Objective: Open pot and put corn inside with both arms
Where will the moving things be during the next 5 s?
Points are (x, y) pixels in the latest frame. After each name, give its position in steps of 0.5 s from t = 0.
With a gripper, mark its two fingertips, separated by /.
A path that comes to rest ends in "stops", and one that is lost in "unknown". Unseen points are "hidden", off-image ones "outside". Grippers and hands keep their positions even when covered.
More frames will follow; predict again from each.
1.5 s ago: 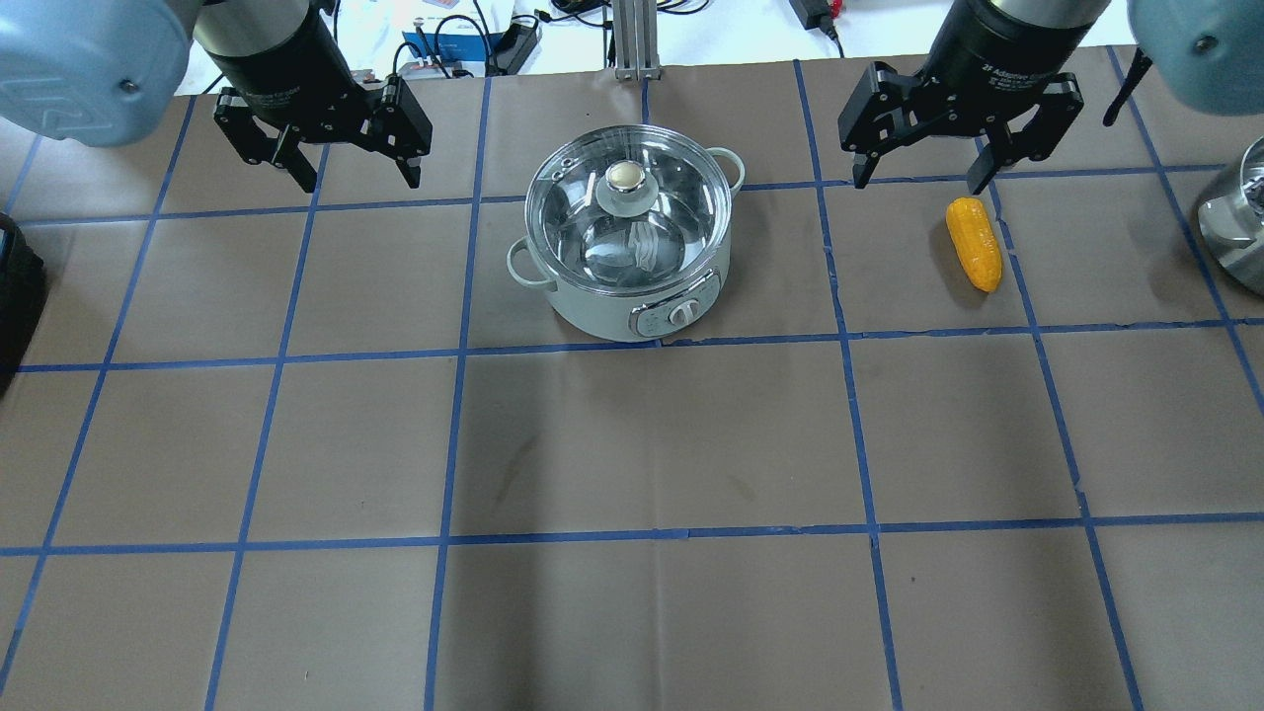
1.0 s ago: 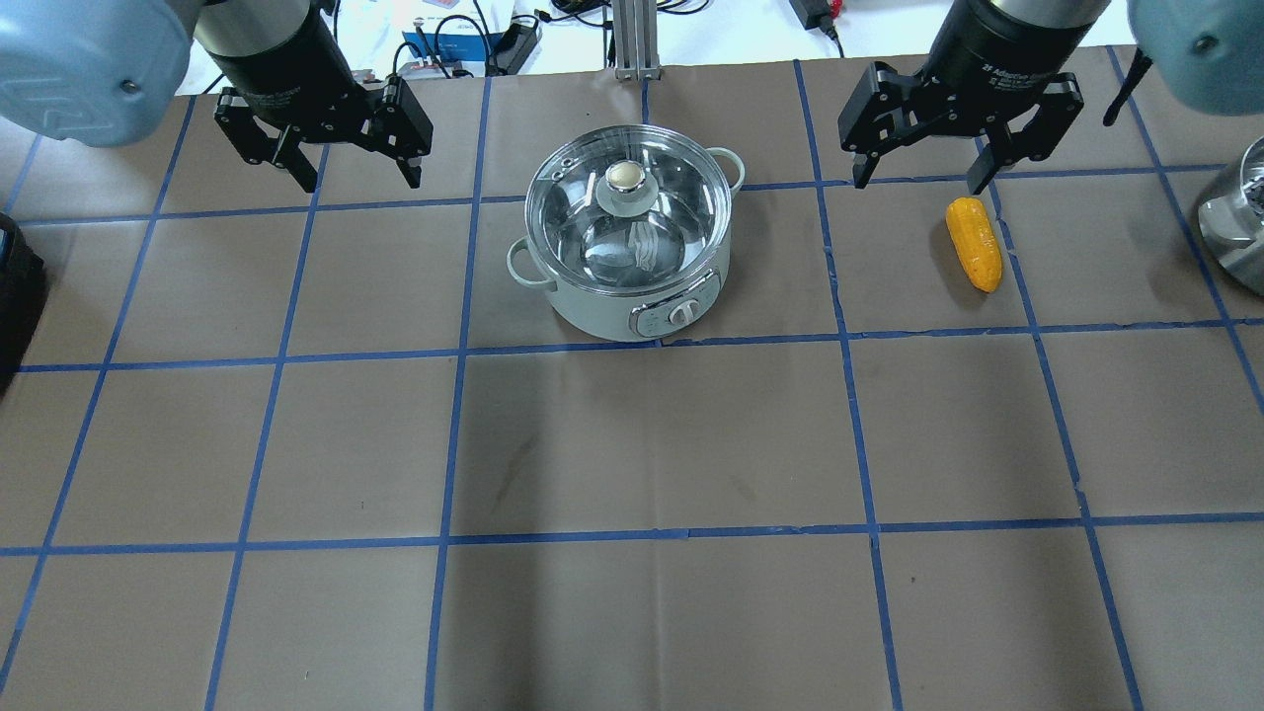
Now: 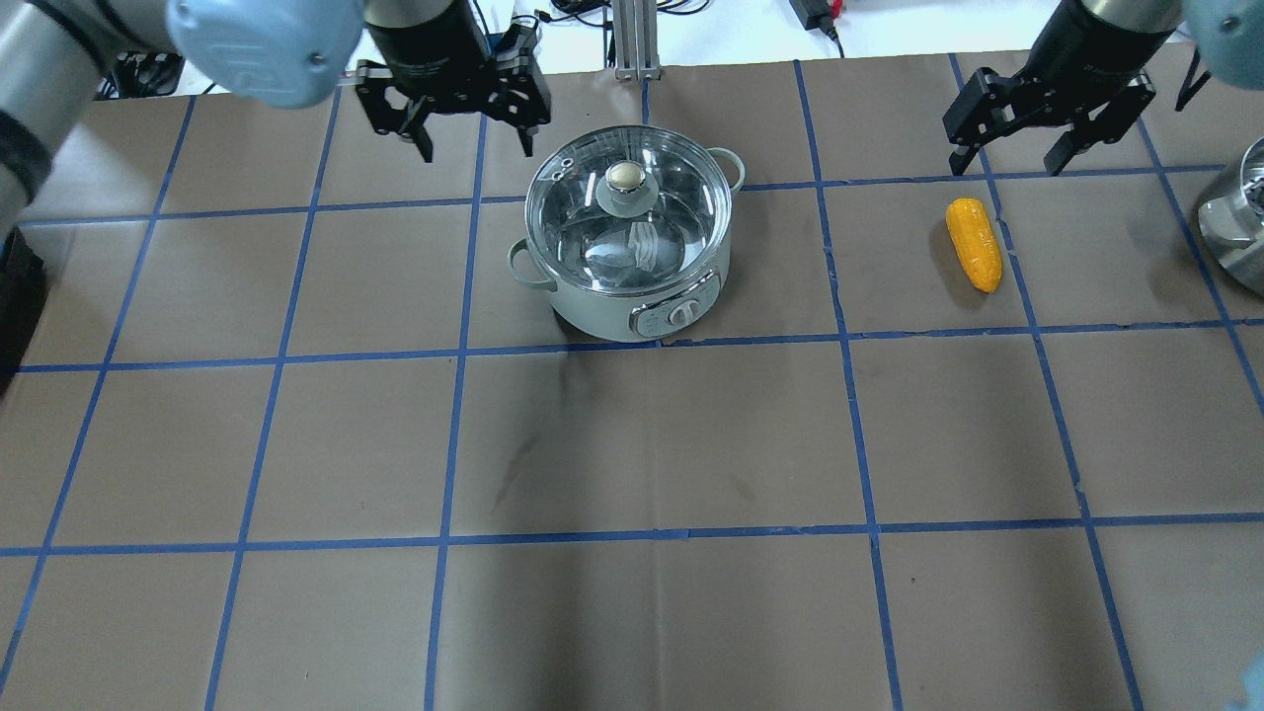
glass pot lid: (628, 207) (628, 207) (628, 207) (628, 207) (628, 207) (551, 188) (416, 160) (326, 211) (350, 257) (367, 271) (375, 278)
yellow corn cob: (974, 243) (974, 243) (974, 243) (995, 224) (1020, 199) (940, 164) (775, 155) (652, 193) (636, 217) (640, 233) (642, 241)
robot's left gripper: (473, 155)/(562, 148) (579, 173)/(659, 162) (594, 175)/(670, 165) (596, 175)/(661, 167) (606, 183)/(646, 178) (581, 162)/(624, 157) (387, 116)/(431, 114) (286, 174)/(323, 176) (330, 235)/(363, 235) (338, 242)/(377, 241) (318, 219)/(383, 219)
robot's right gripper: (953, 174)/(1035, 171) (949, 219)/(1012, 209) (948, 252)/(1004, 243) (965, 249)/(991, 245) (1002, 210)/(1033, 205) (951, 153)/(987, 149) (758, 163)/(792, 161) (629, 199)/(660, 197) (626, 228)/(655, 225) (632, 253)/(660, 250) (620, 246)/(672, 242)

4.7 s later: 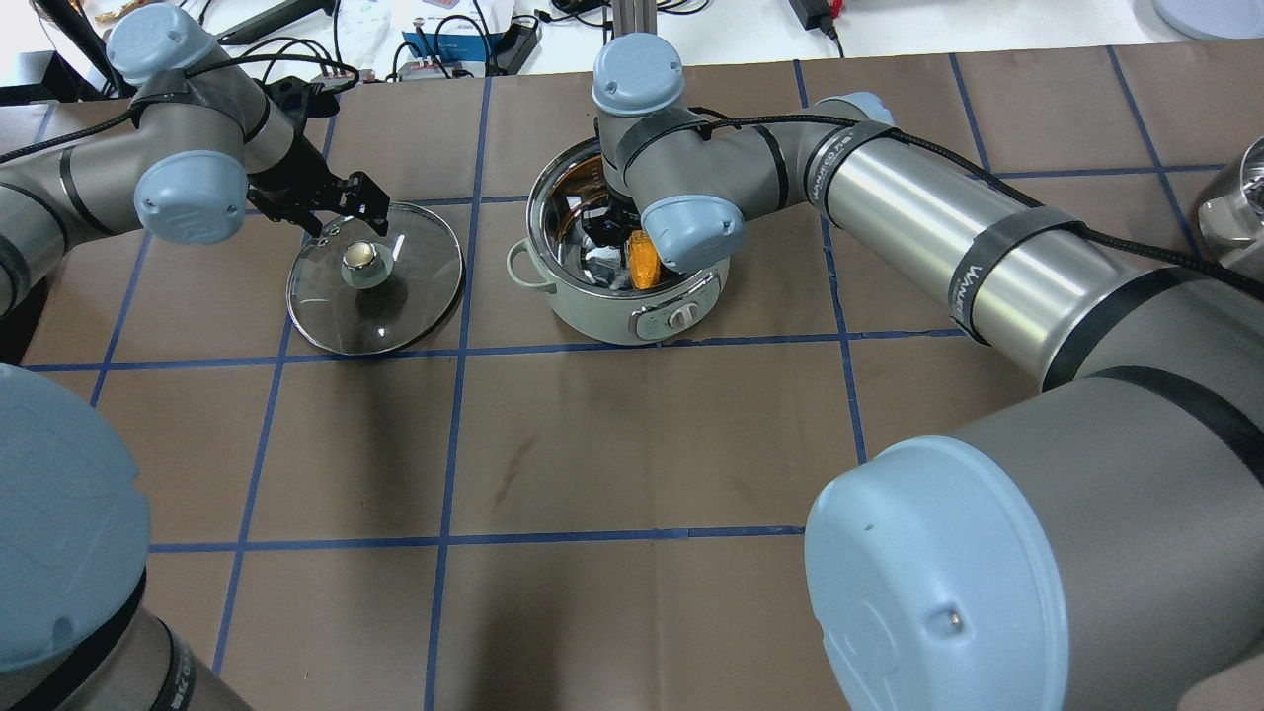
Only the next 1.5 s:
robot's left gripper: (327, 232)/(380, 231) (299, 212)/(370, 212) (272, 193)/(355, 194) (304, 196)/(390, 195)
robot's right gripper: (630, 254)/(663, 251) (611, 220)/(681, 215) (675, 164)/(762, 161) (828, 168)/(935, 170)

